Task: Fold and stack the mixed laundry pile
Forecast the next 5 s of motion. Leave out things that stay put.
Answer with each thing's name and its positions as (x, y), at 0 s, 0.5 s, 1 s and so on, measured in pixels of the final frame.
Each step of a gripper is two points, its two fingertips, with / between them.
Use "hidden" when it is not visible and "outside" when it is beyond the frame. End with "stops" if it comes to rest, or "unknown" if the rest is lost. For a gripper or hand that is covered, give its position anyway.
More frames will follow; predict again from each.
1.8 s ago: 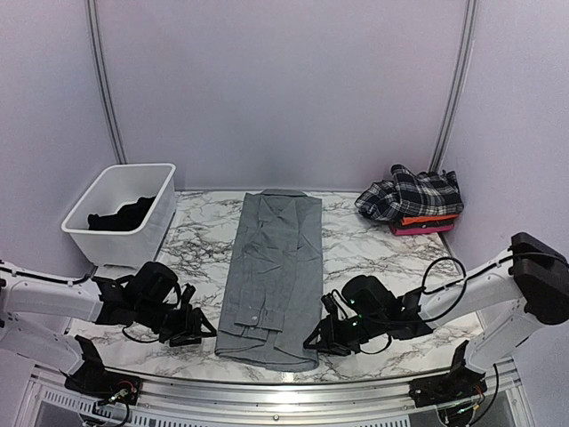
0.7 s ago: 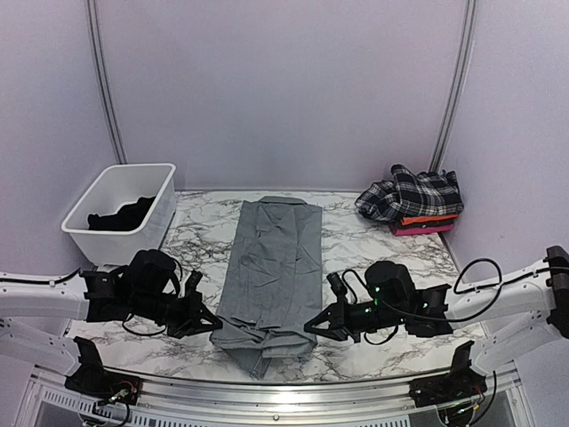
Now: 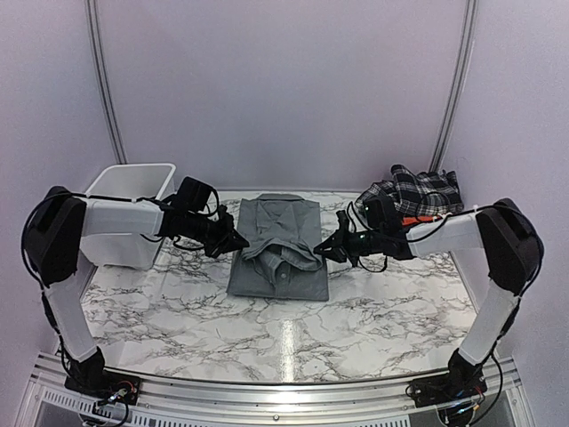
grey button-up shirt: (278, 251) (280, 240) (280, 240) (280, 247) (279, 261) (277, 293) stops
robot's left gripper: (247, 245)/(247, 245) (244, 242)/(249, 235) (220, 217)/(233, 198) (234, 248)/(249, 239) (240, 279)/(245, 277) (208, 294)/(227, 295) (245, 269)/(256, 284) (268, 280)/(274, 294) (275, 292)/(278, 304) (243, 233)/(265, 244) (275, 328)/(290, 335)
robot's right gripper: (316, 250)/(316, 250) (313, 236)/(317, 242) (329, 200)/(337, 213) (313, 242)/(321, 248) (306, 277)/(310, 279) (320, 295)/(328, 298) (284, 243)/(290, 246) (276, 264)/(280, 267) (279, 269)/(282, 272) (292, 237)/(299, 243) (283, 271)/(288, 279)

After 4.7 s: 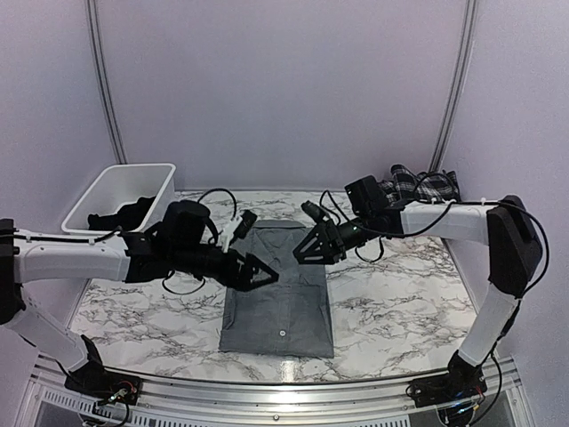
grey button-up shirt: (277, 293) (277, 290) (277, 287) (276, 285) (276, 285) (276, 284) (276, 280) (277, 281) (281, 289) (285, 297) (286, 316)
robot's left gripper: (259, 271)/(278, 278) (276, 341)/(292, 345) (272, 326)/(287, 324) (248, 313)/(266, 312) (232, 286)/(253, 298) (249, 301)/(258, 328) (269, 322)/(270, 340) (277, 324)/(277, 324) (275, 315)/(275, 315) (282, 316)/(282, 316) (284, 309)/(284, 309)
robot's right gripper: (294, 255)/(299, 261) (283, 266)/(288, 274) (292, 271)/(297, 279) (290, 305)/(295, 310) (282, 269)/(285, 271) (280, 286)/(280, 286) (280, 281)/(280, 281) (281, 285)/(281, 285) (288, 328)/(289, 328) (285, 234)/(292, 234) (286, 264)/(291, 262)

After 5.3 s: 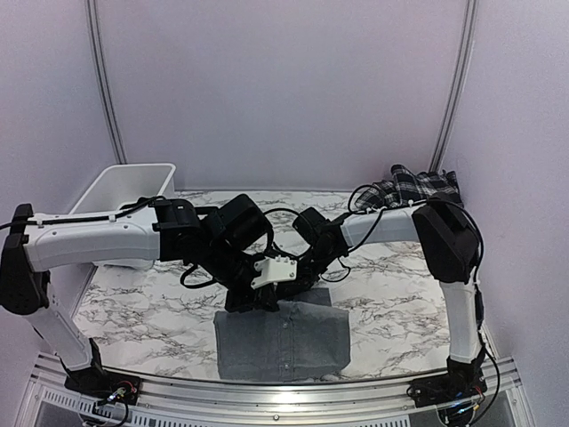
grey button-up shirt: (282, 336) (277, 331) (278, 325) (278, 321) (278, 316) (278, 315) (278, 315) (278, 313) (274, 301) (268, 294) (270, 283)
robot's left gripper: (276, 308)/(276, 308) (269, 296)/(269, 296) (273, 289)/(273, 289) (274, 281)/(274, 281) (276, 277)/(275, 281) (251, 213)/(269, 242) (219, 276)/(243, 279) (234, 281)/(238, 280) (230, 271)/(230, 271) (232, 271)/(232, 271) (233, 252)/(233, 252)
robot's right gripper: (277, 297)/(282, 295) (273, 295)/(278, 294) (278, 278)/(281, 277) (274, 293)/(275, 293) (282, 268)/(289, 268) (323, 238)/(333, 240) (325, 272)/(333, 273) (318, 284)/(321, 284) (313, 266)/(313, 266) (306, 274)/(306, 274) (314, 255)/(314, 255)

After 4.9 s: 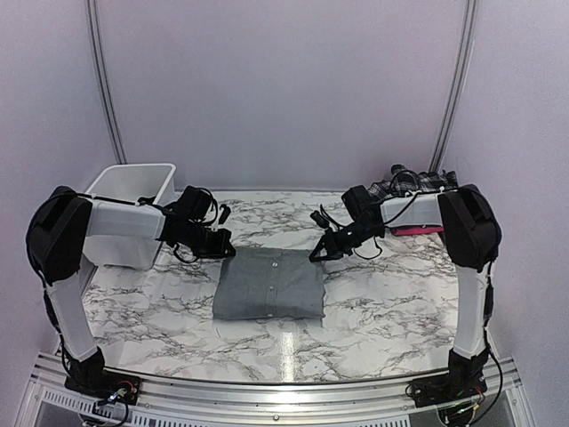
grey button-up shirt: (270, 285) (269, 275) (268, 270) (268, 272) stops
robot's left gripper: (232, 253)/(232, 253) (228, 247)/(234, 247) (205, 192)/(230, 184) (250, 279)/(267, 268) (229, 290)/(245, 278) (261, 285)/(277, 277) (236, 306)/(251, 294) (253, 228)/(265, 219) (224, 249)/(235, 239) (230, 227)/(248, 230) (298, 277)/(307, 293)
robot's right gripper: (313, 259)/(313, 259) (309, 247)/(314, 248) (305, 212)/(317, 215) (273, 274)/(283, 284) (294, 288)/(303, 296) (280, 287)/(288, 298) (303, 301)/(309, 312) (287, 227)/(293, 236) (292, 243)/(298, 251) (310, 217)/(315, 226) (330, 252)/(337, 262)

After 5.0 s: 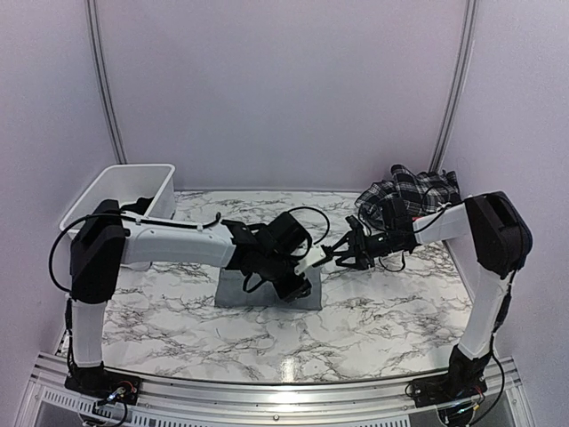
grey button-up shirt: (269, 275) (272, 275) (276, 275) (281, 277) (300, 278) (339, 263) (348, 258) (324, 270) (312, 277) (300, 288) (285, 302)
robot's left gripper: (298, 277)/(307, 293) (309, 301)/(311, 306) (322, 289)/(322, 289) (327, 292)/(327, 292) (308, 261)/(328, 281) (251, 226)/(279, 228) (229, 227)/(257, 224) (201, 234)/(228, 224) (238, 249)/(263, 245) (266, 283)/(281, 283) (239, 252)/(252, 250)
robot's right gripper: (330, 252)/(337, 262) (336, 265)/(346, 278) (319, 265)/(329, 286) (310, 259)/(315, 273) (316, 266)/(316, 266) (361, 227)/(361, 227) (367, 192)/(367, 192) (279, 282)/(286, 274) (297, 216)/(312, 215) (317, 285)/(329, 285) (326, 257)/(335, 259)

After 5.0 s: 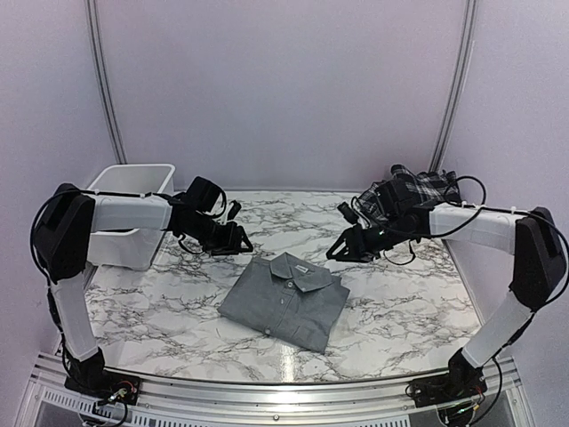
grey button-up shirt: (285, 302) (285, 302) (285, 302) (286, 301) (286, 298) (286, 298) (286, 298) (286, 298) (285, 297) (281, 294) (278, 292)
robot's left gripper: (239, 252)/(252, 250) (244, 260)/(255, 258) (250, 260)/(260, 258) (256, 260)/(256, 260) (253, 256)/(253, 256) (250, 257)/(256, 257) (252, 253)/(261, 252) (252, 260)/(257, 260) (255, 250)/(255, 250) (236, 257)/(236, 257) (237, 262)/(237, 262)
robot's right gripper: (326, 257)/(335, 259) (344, 294)/(357, 298) (342, 296)/(349, 299) (342, 290)/(342, 290) (341, 275)/(341, 275) (339, 274)/(339, 274) (338, 276)/(338, 276) (338, 276)/(338, 276) (337, 277)/(337, 277) (331, 267)/(331, 267) (322, 256)/(322, 256)

